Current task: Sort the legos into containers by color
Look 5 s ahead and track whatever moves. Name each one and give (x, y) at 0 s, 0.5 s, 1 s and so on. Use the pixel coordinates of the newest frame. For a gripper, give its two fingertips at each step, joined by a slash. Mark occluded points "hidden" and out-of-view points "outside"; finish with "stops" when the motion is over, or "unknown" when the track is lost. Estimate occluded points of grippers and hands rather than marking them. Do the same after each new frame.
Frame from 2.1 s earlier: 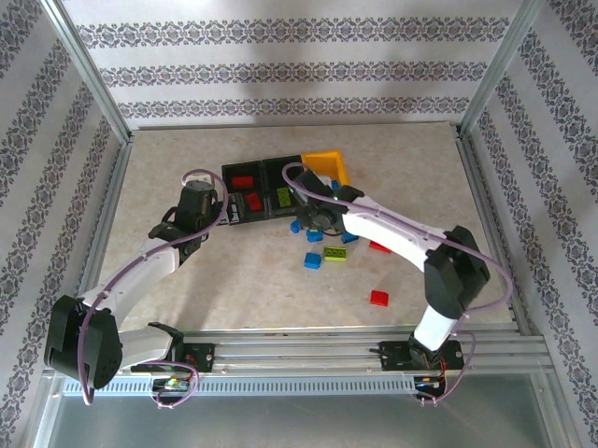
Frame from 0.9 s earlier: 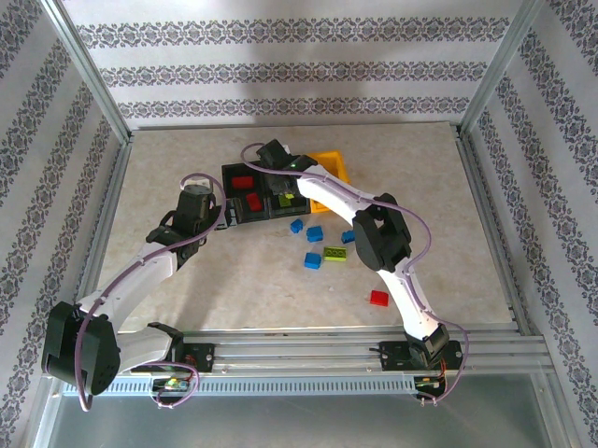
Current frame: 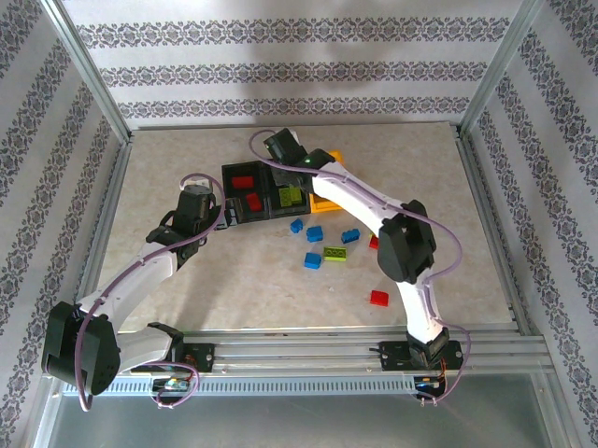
robot's right gripper: (283, 171)/(298, 167) (302, 204)/(322, 203) (306, 226)/(329, 226) (308, 233)/(330, 233) (309, 235)/(328, 234) (312, 235)/(324, 235) (322, 204)/(334, 205) (328, 176)/(341, 177) (323, 170)/(335, 171) (318, 171)/(334, 172) (319, 175)/(337, 175)

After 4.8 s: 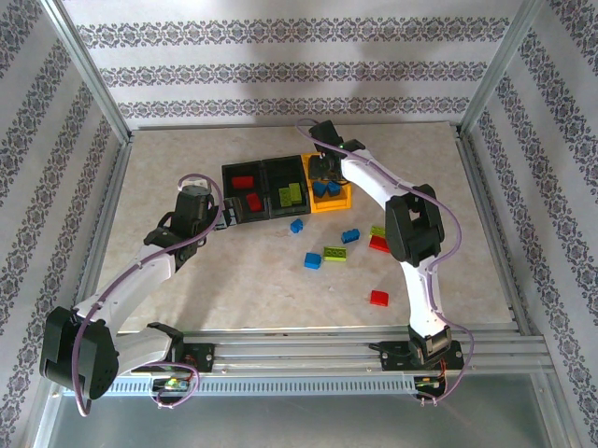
narrow blue lego brick: (350, 236) (350, 236) (350, 236) (350, 236) (348, 236) (346, 236) (344, 234) (343, 232) hidden hidden (316, 174)
robot's left gripper: (200, 210)/(233, 204) (200, 210)/(233, 204) (201, 212)/(233, 206) (204, 214)/(236, 210) (205, 214)/(237, 210) (205, 215)/(237, 210) (205, 215)/(237, 210) (205, 215)/(237, 210) (204, 216)/(236, 211) (212, 218)/(243, 214) (248, 225)/(278, 229)
robot's right gripper: (318, 172)/(335, 172) (324, 181)/(343, 182) (334, 214)/(353, 216) (340, 232)/(360, 237) (337, 234)/(358, 241) (339, 233)/(357, 239) (338, 227)/(349, 230) (340, 227)/(347, 228) (330, 183)/(337, 183) (323, 167)/(331, 168) (317, 169)/(329, 170)

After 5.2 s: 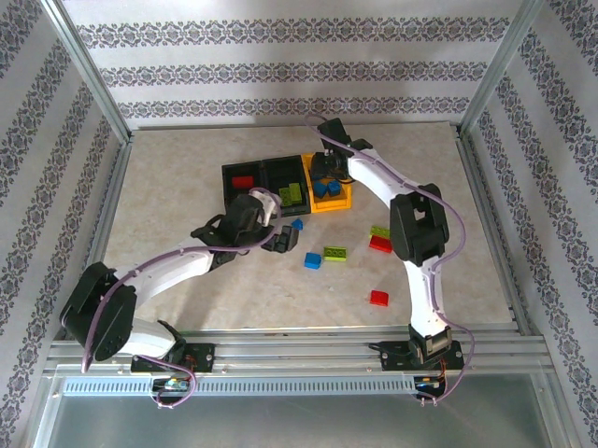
long lime green lego brick: (335, 254) hidden hidden hidden hidden hidden hidden hidden hidden (285, 180) (282, 181)
robot's left gripper: (266, 223)/(295, 233) (307, 225)/(327, 250) (324, 234)/(336, 257) (330, 240)/(340, 260) (331, 244)/(339, 262) (333, 249)/(337, 257) (332, 244)/(336, 252) (309, 200)/(317, 205) (289, 173)/(297, 176) (285, 173)/(294, 175) (282, 174)/(297, 177)
robot's right gripper: (318, 170)/(334, 171) (345, 176)/(373, 182) (392, 195)/(423, 212) (402, 202)/(431, 223) (403, 202)/(433, 222) (404, 203)/(432, 225) (402, 206)/(431, 227) (400, 210)/(429, 231) (400, 214)/(429, 234) (398, 220)/(427, 240) (387, 227)/(417, 244)

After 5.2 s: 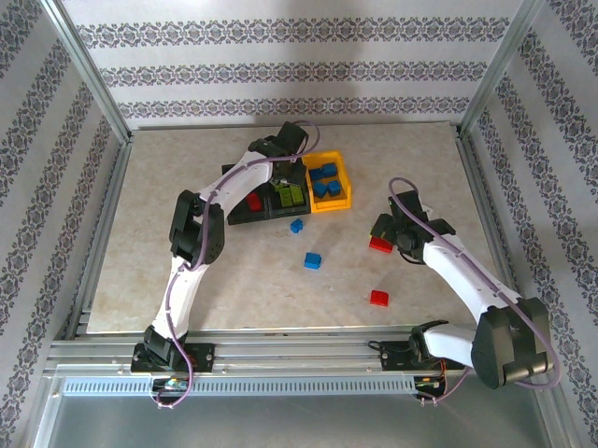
long red lego brick: (381, 244) (381, 244) (381, 244) (381, 244) hidden hidden hidden hidden hidden hidden (236, 196)
robot's left gripper: (280, 174)/(296, 178) (268, 167)/(293, 171) (239, 189)/(272, 191) (220, 202)/(253, 201) (217, 201)/(250, 198) (207, 205)/(241, 201) (177, 217)/(209, 204) (174, 226)/(205, 212) stops
robot's right gripper: (383, 230)/(413, 246) (372, 236)/(403, 250) (367, 238)/(394, 249) (369, 239)/(394, 248) (370, 242)/(388, 248) (348, 228)/(366, 232) (292, 199)/(311, 198) (247, 188)/(265, 183) (239, 187)/(256, 181) (234, 189)/(257, 180) (245, 189)/(271, 182)

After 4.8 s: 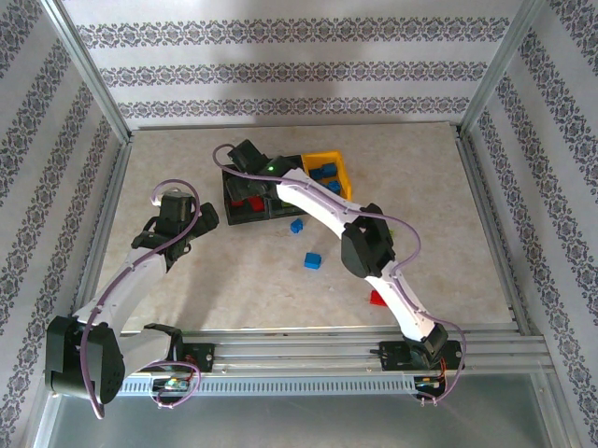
square blue lego brick: (312, 260) (312, 260) (312, 260) (312, 260) hidden hidden hidden hidden hidden hidden (332, 179)
robot's left gripper: (177, 227)/(207, 213) (181, 225)/(212, 212) (241, 225)/(274, 225) (288, 239)/(316, 247) (298, 254)/(321, 264) (304, 258)/(316, 263) (313, 235)/(325, 241) (323, 191)/(335, 196) (317, 174)/(328, 179) (312, 160)/(331, 167) (307, 155)/(330, 163)
robot's right gripper: (238, 190)/(261, 181) (274, 194)/(303, 190) (331, 215)/(365, 220) (377, 228)/(408, 242) (389, 233)/(419, 251) (387, 233)/(417, 251) (387, 234)/(416, 252) (388, 235)/(417, 254) (387, 234)/(416, 252) (384, 236)/(413, 253) (380, 236)/(410, 253)

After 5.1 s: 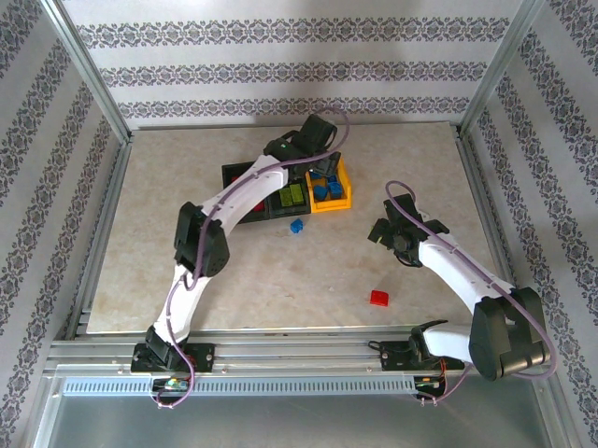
long lime green lego brick: (380, 234) (380, 234) (380, 234) (380, 235) (377, 234) (374, 233) (369, 232) (355, 229) hidden hidden (290, 190)
robot's left gripper: (303, 151)/(328, 160) (259, 160)/(294, 166) (223, 180)/(257, 179) (213, 199)/(246, 195) (211, 213)/(243, 208) (209, 213)/(242, 208) (209, 214)/(241, 208) (206, 217)/(239, 211) (204, 217)/(236, 210) stops
robot's right gripper: (380, 235)/(410, 252) (376, 233)/(405, 248) (367, 230)/(394, 241) (363, 230)/(391, 240) (360, 229)/(388, 237) (359, 228)/(384, 235) (361, 230)/(379, 234) (339, 223)/(357, 226) (302, 190)/(321, 190) (282, 179)/(301, 176) (277, 177)/(301, 171)

